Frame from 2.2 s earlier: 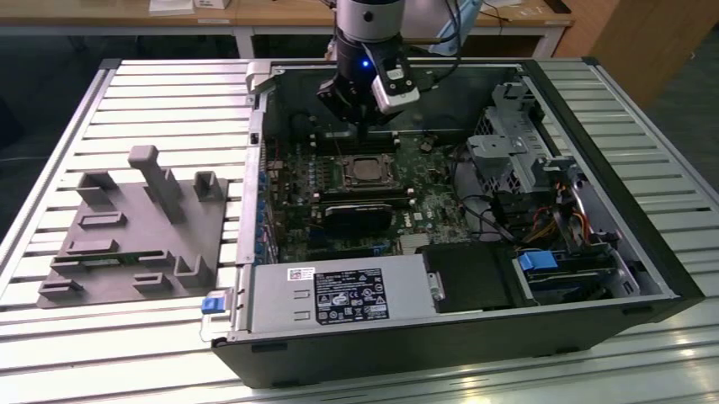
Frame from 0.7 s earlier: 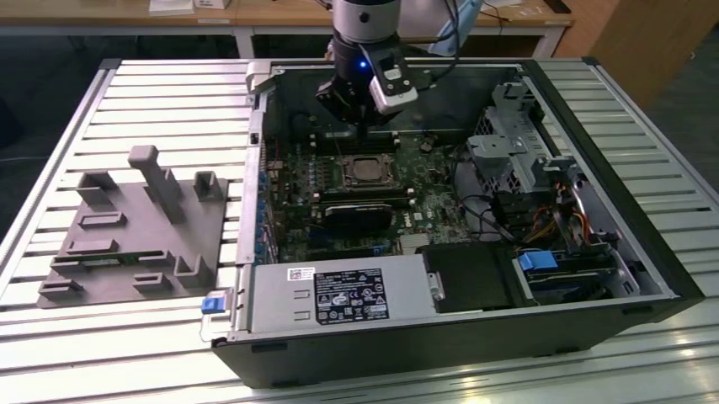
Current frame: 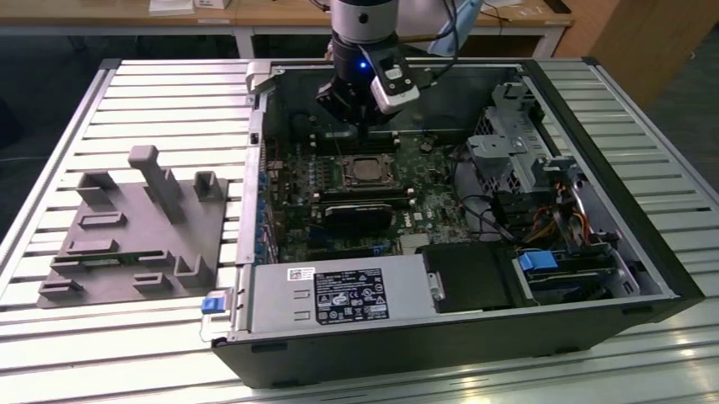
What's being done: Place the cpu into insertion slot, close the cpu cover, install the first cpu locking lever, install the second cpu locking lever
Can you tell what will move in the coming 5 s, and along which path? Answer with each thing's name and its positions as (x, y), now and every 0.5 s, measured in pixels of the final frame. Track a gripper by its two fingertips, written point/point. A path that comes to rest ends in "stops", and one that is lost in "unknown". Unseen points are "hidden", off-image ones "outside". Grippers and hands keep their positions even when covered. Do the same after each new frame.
gripper: (363, 149)/(362, 149) (362, 149)/(362, 149) (362, 149)/(362, 149) (357, 149)/(357, 149) (349, 150)/(349, 150) (342, 150)/(342, 150) (337, 151)/(337, 151) (334, 151)/(333, 151) (328, 151)/(327, 151) (324, 149)/(323, 149) (323, 145)/(323, 145)

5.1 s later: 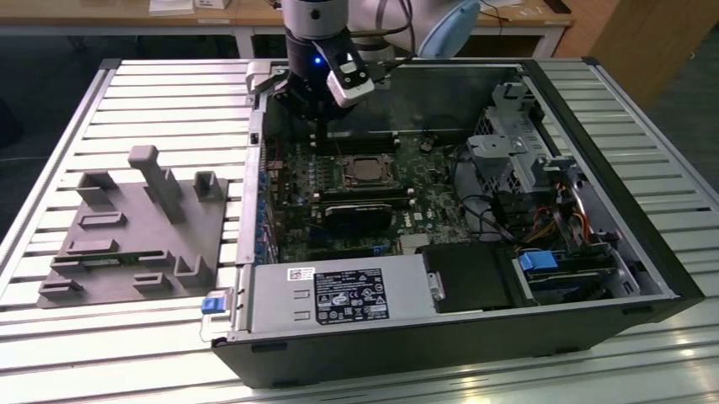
metal cpu locking lever: (338, 147) (338, 147) (339, 146) (339, 145) (349, 146) (359, 147) stops
gripper: (323, 144)/(323, 144) (323, 142)/(323, 142) (325, 141)/(325, 141) (330, 140)/(330, 140) (340, 140)/(340, 140) (353, 141)/(352, 141) stops

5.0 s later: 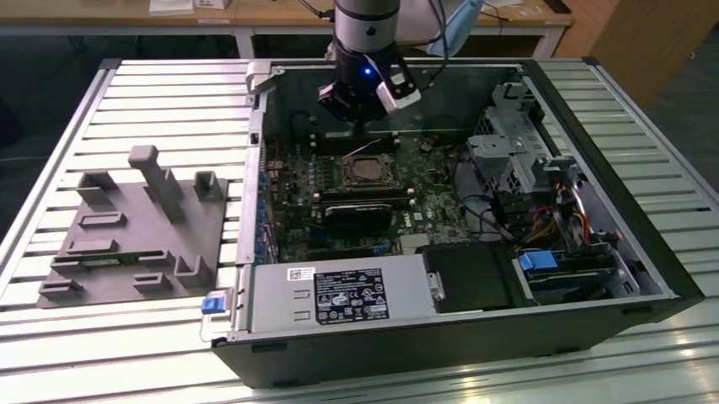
gripper: (358, 142)/(358, 142) (360, 143)/(360, 143) (362, 144)/(362, 144) (364, 144)/(363, 144) (364, 145)/(364, 145) (365, 146)/(365, 146) (366, 146)/(366, 146) (367, 146)/(367, 146) stops

